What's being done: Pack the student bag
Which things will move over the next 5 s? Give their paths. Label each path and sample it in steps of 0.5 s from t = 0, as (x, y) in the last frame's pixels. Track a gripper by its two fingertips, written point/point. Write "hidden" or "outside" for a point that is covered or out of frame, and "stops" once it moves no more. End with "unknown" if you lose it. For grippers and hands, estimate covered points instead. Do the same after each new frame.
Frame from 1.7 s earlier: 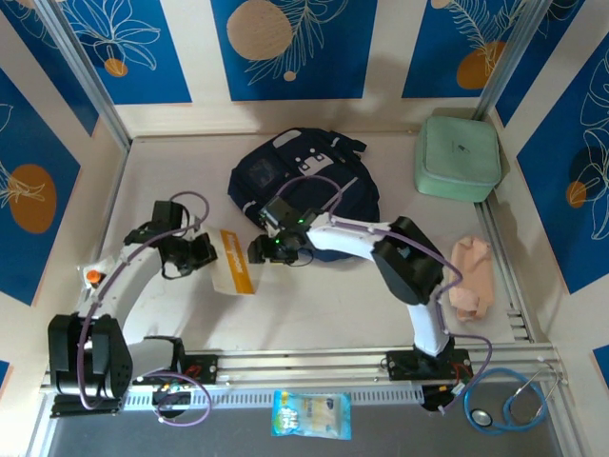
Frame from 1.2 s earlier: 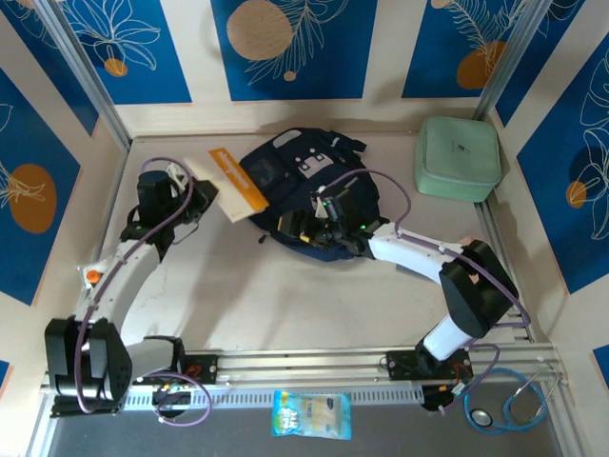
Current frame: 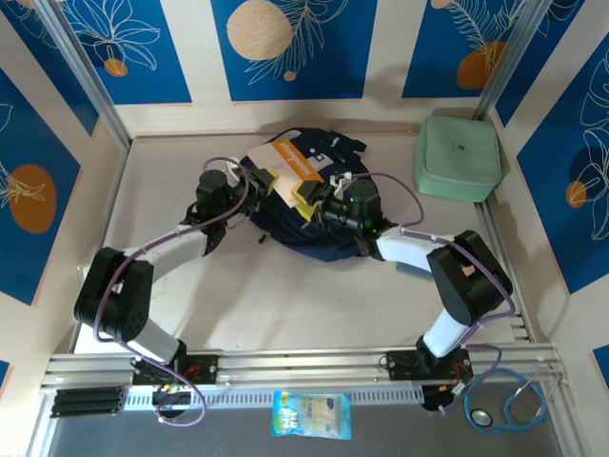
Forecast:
navy blue backpack: (306, 192) (306, 192) (306, 192) (305, 194) (299, 201) (289, 213) (289, 213) (289, 213) (289, 213) (289, 214) (292, 210)
white and orange notebook: (286, 174) (289, 177) (334, 174) (368, 183) (380, 196) (380, 198) (383, 196) (387, 195) (399, 194) (393, 201) (367, 215)
robot's left gripper: (277, 176)/(277, 175) (277, 181)/(277, 179) (277, 206)/(291, 193) (304, 209)/(324, 203) (279, 232)/(301, 230) (275, 228)/(303, 243) (295, 237)/(310, 253) (302, 242)/(307, 250) (305, 240)/(305, 240) (288, 208)/(288, 208) (299, 186)/(299, 186)
robot's right gripper: (294, 189)/(298, 202) (297, 189)/(299, 192) (335, 187)/(335, 188) (378, 202)/(379, 202) (378, 211)/(378, 212) (378, 211)/(379, 212) (382, 210)/(383, 210) (386, 209)/(386, 209) (392, 209)/(393, 209) (398, 212)/(399, 212) (376, 234)/(376, 234)

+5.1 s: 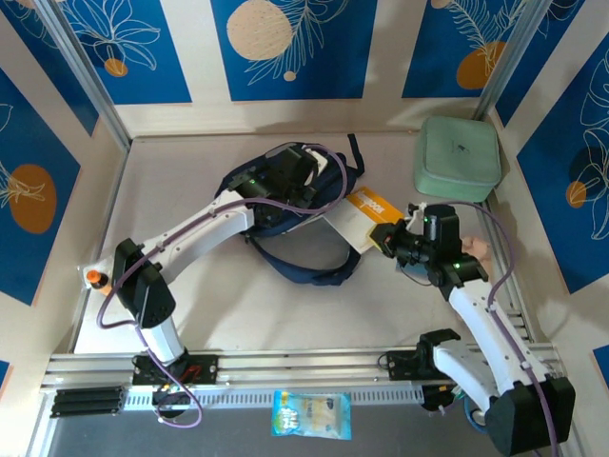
white and orange notebook: (362, 218) (336, 210) (312, 203) hidden hidden hidden hidden hidden hidden hidden hidden
robot's left gripper: (300, 186)/(300, 186) (301, 186)/(302, 186) (304, 187)/(304, 187) (303, 187)/(303, 187) (302, 187)/(302, 187) (312, 194)/(319, 198) (267, 212)/(288, 212) (227, 234)/(239, 221) (236, 230)/(243, 221) (241, 226)/(242, 225) (238, 219)/(238, 218)
robot's right gripper: (369, 233)/(370, 233) (337, 226)/(337, 227) (321, 215)/(321, 216) (308, 203)/(314, 214) (322, 210)/(331, 227) (362, 213)/(377, 228) (358, 215)/(378, 228) (347, 223)/(368, 235) (343, 228)/(363, 240) (334, 233)/(353, 244) (320, 223)/(339, 233)

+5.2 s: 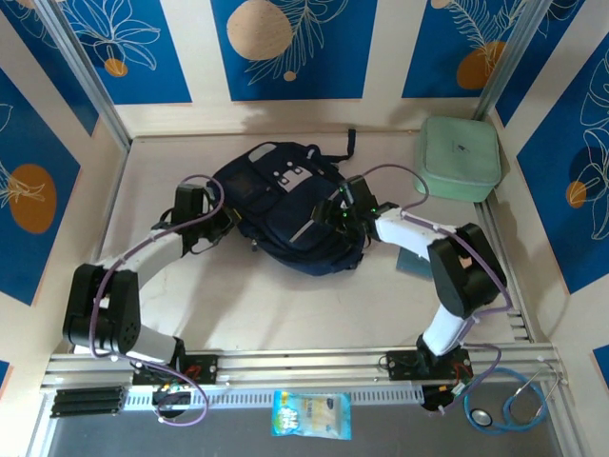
navy blue backpack: (290, 205) (295, 200) (301, 195) (301, 195) (301, 195) (301, 195) (302, 194) (302, 194) (300, 194) (298, 193) (294, 195)
robot's left gripper: (239, 219)/(239, 219) (257, 228)/(257, 227) (264, 230)/(265, 230) (265, 231)/(265, 231) (265, 231)/(265, 231) (265, 229)/(265, 229) (266, 228)/(266, 228) (264, 227)/(264, 227) (260, 226)/(261, 226) (257, 225)/(257, 224) (246, 222)/(247, 221)
robot's right gripper: (319, 216)/(338, 225) (323, 196)/(344, 202) (301, 240)/(322, 239) (289, 259)/(301, 258) (288, 246)/(300, 245) (292, 242)/(301, 241) (295, 242)/(301, 241) (311, 248)/(315, 248) (334, 248)/(340, 248) (334, 249)/(336, 248) (349, 246)/(349, 246)

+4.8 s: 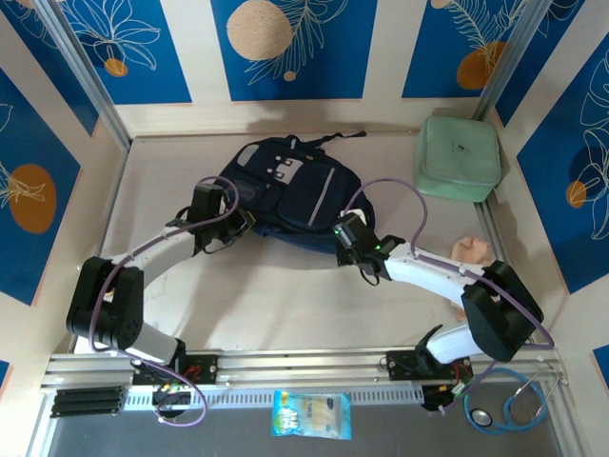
navy blue backpack: (297, 193) (288, 197) (280, 201) (276, 203) (277, 201) (278, 200) (271, 201) (265, 202) stops
robot's left gripper: (251, 222)/(251, 222) (222, 240)/(232, 228) (228, 255)/(238, 240) (243, 246)/(249, 235) (252, 240)/(253, 239) (252, 238)/(252, 238) (233, 245)/(243, 233) (220, 256)/(231, 241) (228, 258)/(235, 246) (230, 255)/(231, 254) (230, 254)/(231, 254)
robot's right gripper: (350, 245)/(352, 245) (324, 256)/(324, 256) (269, 260)/(269, 260) (267, 263)/(267, 263) (287, 267)/(287, 267) (330, 257)/(330, 257) (316, 251)/(317, 251) (269, 253)/(269, 253) (255, 262)/(256, 262) (267, 267)/(268, 267) (300, 256)/(300, 256)

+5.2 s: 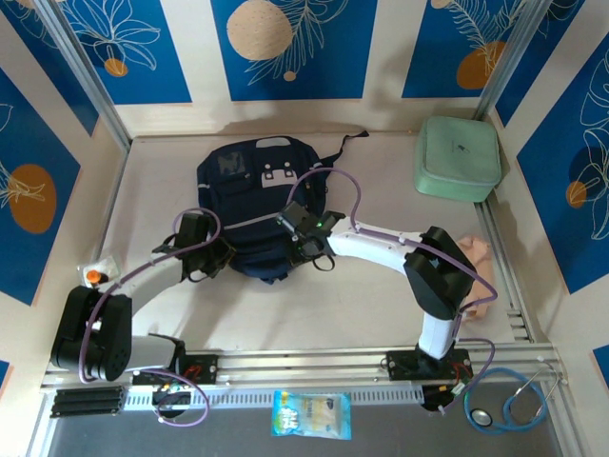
navy blue backpack: (263, 204) (263, 204) (262, 204) (258, 206) (253, 208) (253, 209) (252, 210) (252, 212) (253, 216) stops
robot's left gripper: (230, 254)/(231, 254) (230, 254)/(230, 254) (227, 253)/(227, 253) (214, 232)/(230, 226) (257, 239)/(271, 245) (267, 242)/(275, 248) (270, 246)/(271, 246) (267, 249)/(267, 249) (268, 252)/(268, 252) (260, 242)/(272, 254) (266, 234)/(277, 251)
robot's right gripper: (300, 253)/(301, 252) (296, 254)/(297, 254) (325, 240)/(325, 240) (306, 239)/(306, 239) (295, 246)/(296, 246) (294, 246)/(295, 246) (298, 244)/(298, 244) (312, 228)/(312, 228) (317, 218)/(317, 218) (316, 219)/(334, 218) (320, 226)/(339, 227)

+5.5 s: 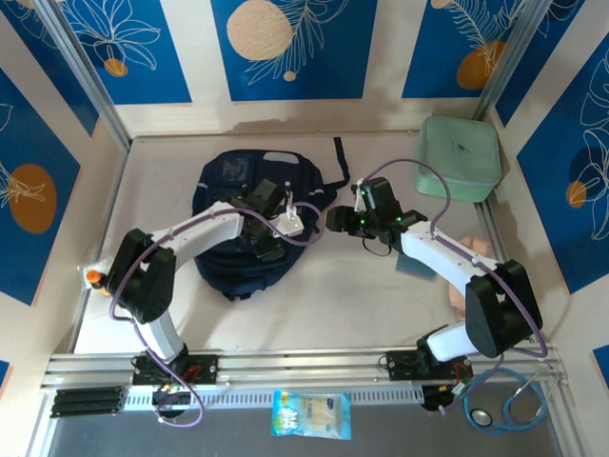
navy blue backpack: (256, 219) (254, 216) (256, 223) (256, 223) (255, 223) (255, 224) (257, 223) (261, 221) (265, 218) (268, 215) (270, 213)
robot's left gripper: (269, 237)/(275, 252) (272, 235)/(272, 235) (272, 239)/(272, 239) (272, 239)/(273, 239) (271, 241)/(271, 241) (271, 241)/(271, 241) (270, 238)/(270, 239) (280, 228)/(280, 228) (296, 220)/(296, 220) (304, 216)/(304, 216) (304, 206)/(304, 206)
robot's right gripper: (331, 220)/(349, 223) (325, 219)/(341, 223) (300, 196)/(309, 199) (293, 193)/(302, 195) (294, 208)/(301, 210) (293, 210)/(298, 210) (299, 209)/(300, 209) (301, 216)/(301, 216) (301, 227)/(301, 227) (283, 250)/(284, 249) (303, 237)/(315, 234)

